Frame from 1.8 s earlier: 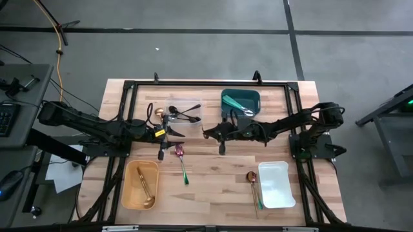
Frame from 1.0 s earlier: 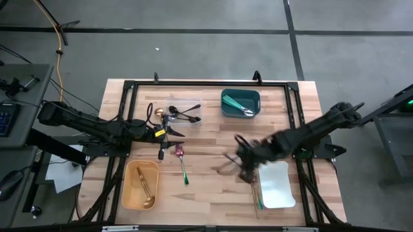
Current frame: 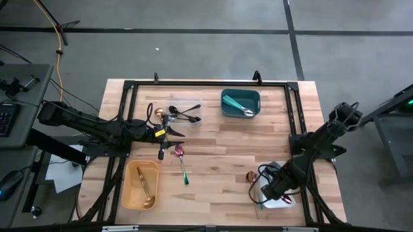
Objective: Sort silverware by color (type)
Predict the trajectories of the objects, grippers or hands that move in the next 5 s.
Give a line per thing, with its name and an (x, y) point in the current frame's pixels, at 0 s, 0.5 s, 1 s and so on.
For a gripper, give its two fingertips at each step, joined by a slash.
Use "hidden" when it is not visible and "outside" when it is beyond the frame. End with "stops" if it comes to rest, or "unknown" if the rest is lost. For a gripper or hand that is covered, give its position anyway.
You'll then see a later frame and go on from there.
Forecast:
robot's left gripper: (185, 137)/(185, 142) (185, 137)/(185, 142) (185, 137)/(185, 142) (185, 137)/(185, 142) (185, 136)/(185, 141) (185, 137)/(185, 142) (185, 136)/(185, 142) (185, 136)/(185, 142) (186, 154)/(183, 161) (185, 160)/(182, 165) (183, 162)/(180, 167)
robot's right gripper: (278, 189)/(278, 189) (276, 188)/(276, 187) (275, 191)/(279, 188) (250, 174)/(253, 169) (216, 138)/(218, 132) (203, 134)/(204, 128) (201, 139)/(201, 133) stops

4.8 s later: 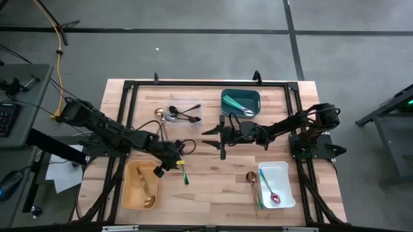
large iridescent spoon with green handle: (182, 163) (183, 163) (185, 163) (185, 163) (187, 163) (179, 156) (175, 148) (170, 139) (167, 133) (173, 132) (179, 132)
robot's left gripper: (183, 163)/(179, 168) (186, 161)/(182, 165) (187, 161)/(183, 165) (186, 160)/(182, 164) (184, 162)/(184, 162) (177, 155)/(177, 155) (177, 139)/(177, 139) (173, 132)/(173, 132) (174, 127)/(174, 127) (174, 127)/(174, 127) (178, 130)/(179, 130)

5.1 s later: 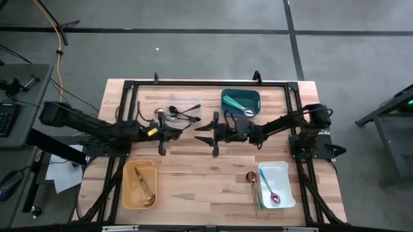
large iridescent spoon with green handle: (181, 131) (185, 132) (190, 132) (194, 132) (195, 132) (195, 132) (195, 132) (195, 132) (195, 133) (195, 134) (201, 136)
robot's left gripper: (182, 131)/(182, 131) (190, 133)/(190, 133) (196, 133)/(196, 133) (196, 132)/(196, 133) (196, 132)/(196, 132) (196, 132)/(196, 132) (196, 132)/(196, 132) (196, 132)/(196, 132) (196, 132)/(196, 133) (196, 133)/(196, 136) (187, 129)/(188, 135)

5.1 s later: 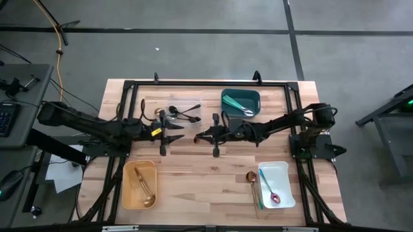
large iridescent spoon with green handle: (203, 137) (204, 133) (205, 132) (205, 142) hidden (272, 180) (275, 186) (277, 188) stops
robot's right gripper: (196, 136)/(196, 136) (200, 128)/(200, 128) (196, 130)/(196, 130) (198, 143)/(198, 142) (232, 159)/(232, 159) (268, 176)/(269, 176) (274, 185)/(274, 185) (274, 182)/(274, 182) (276, 185)/(276, 185) (274, 186)/(277, 184) (268, 187)/(271, 183)

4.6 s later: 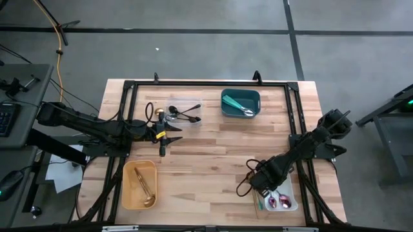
teal-handled spoon: (256, 191) (256, 191) (256, 191) (256, 191) (256, 191) (256, 191) (244, 189) (223, 182) stops
long gold spoon: (254, 192) (254, 192) (254, 192) (254, 192) (254, 192) (254, 192) (242, 189) (222, 182) stops
robot's right gripper: (274, 187)/(277, 184) (256, 188)/(259, 183) (244, 197)/(244, 197) (253, 184)/(253, 184) (256, 184)/(256, 184) (256, 186)/(256, 186) (243, 184)/(243, 184) (228, 176)/(228, 176) (226, 178)/(226, 178) (220, 184)/(218, 179) (221, 188)/(217, 181)

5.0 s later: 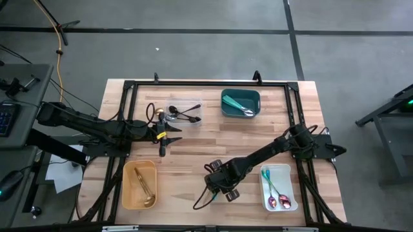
teal-handled spoon: (221, 182) (222, 182) (224, 182) (226, 182) (223, 181) (222, 181) (221, 180) (217, 181) (218, 181) (218, 171) (218, 152)
long gold spoon: (220, 181) (221, 181) (220, 181) (220, 181) (216, 177) (214, 175) stops
robot's right gripper: (221, 188)/(217, 181) (224, 188)/(220, 182) (226, 185)/(223, 179) (228, 181)/(224, 176) (226, 180)/(226, 180) (226, 181)/(226, 181) (226, 181)/(226, 181) (223, 182)/(223, 182) (223, 184)/(223, 184) (221, 174)/(221, 174) (214, 152)/(214, 152)

